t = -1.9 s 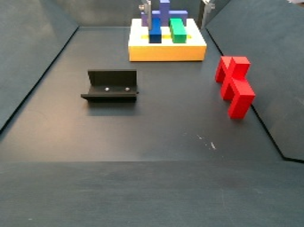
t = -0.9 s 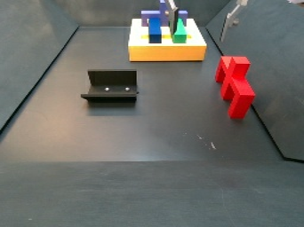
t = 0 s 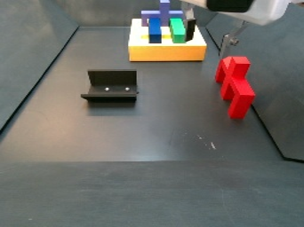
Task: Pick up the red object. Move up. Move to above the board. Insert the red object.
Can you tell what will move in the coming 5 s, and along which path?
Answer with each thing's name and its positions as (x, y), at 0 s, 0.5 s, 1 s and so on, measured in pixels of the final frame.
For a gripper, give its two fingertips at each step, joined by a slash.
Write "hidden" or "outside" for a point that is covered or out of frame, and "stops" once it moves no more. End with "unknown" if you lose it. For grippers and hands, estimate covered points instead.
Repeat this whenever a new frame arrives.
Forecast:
red three-legged block: (235, 85) (235, 85) (235, 85) (235, 85) (235, 85) (235, 85) (235, 85) (235, 85) (235, 85) (234, 86) (238, 79)
gripper: (189, 39)/(220, 55) (200, 36)/(225, 52) (213, 40)/(235, 57) (229, 53)/(246, 71) (233, 54)/(243, 72) (235, 56)/(245, 74) (233, 57)/(243, 75) (236, 61)/(240, 69) (237, 61)/(241, 70) (235, 62)/(240, 70) (238, 60)/(244, 68)

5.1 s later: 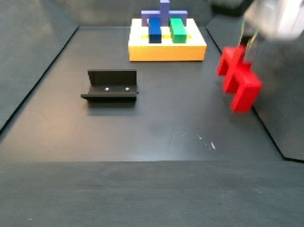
red three-legged block: (239, 77) (248, 39) (257, 1) hidden hidden hidden hidden hidden (169, 0) (168, 5) (167, 8)
gripper: (240, 53)/(246, 61) (259, 1)/(268, 5) outside outside outside outside outside outside outside outside outside

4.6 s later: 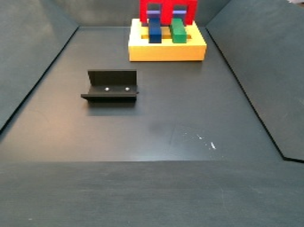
red three-legged block: (168, 6) (166, 9) (167, 11) (170, 12) (170, 12) (169, 13) (168, 13) (169, 13) (169, 11) (169, 14) (169, 18)
gripper: outside outside outside outside outside outside outside outside outside outside (163, 3)/(176, 3)

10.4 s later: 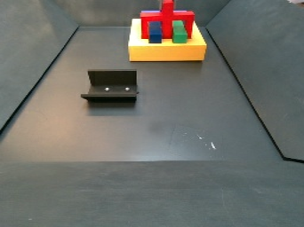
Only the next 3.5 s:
red three-legged block: (167, 21) (168, 21) (168, 21) (168, 21) (168, 21) (168, 22) (166, 25) (167, 29)
gripper: (160, 7)/(172, 6) (161, 7)/(173, 6) (161, 7)/(174, 7) (161, 7)/(173, 7) (161, 7)/(174, 7) (160, 7)/(173, 7) (159, 11)/(171, 11) (160, 16)/(172, 16)

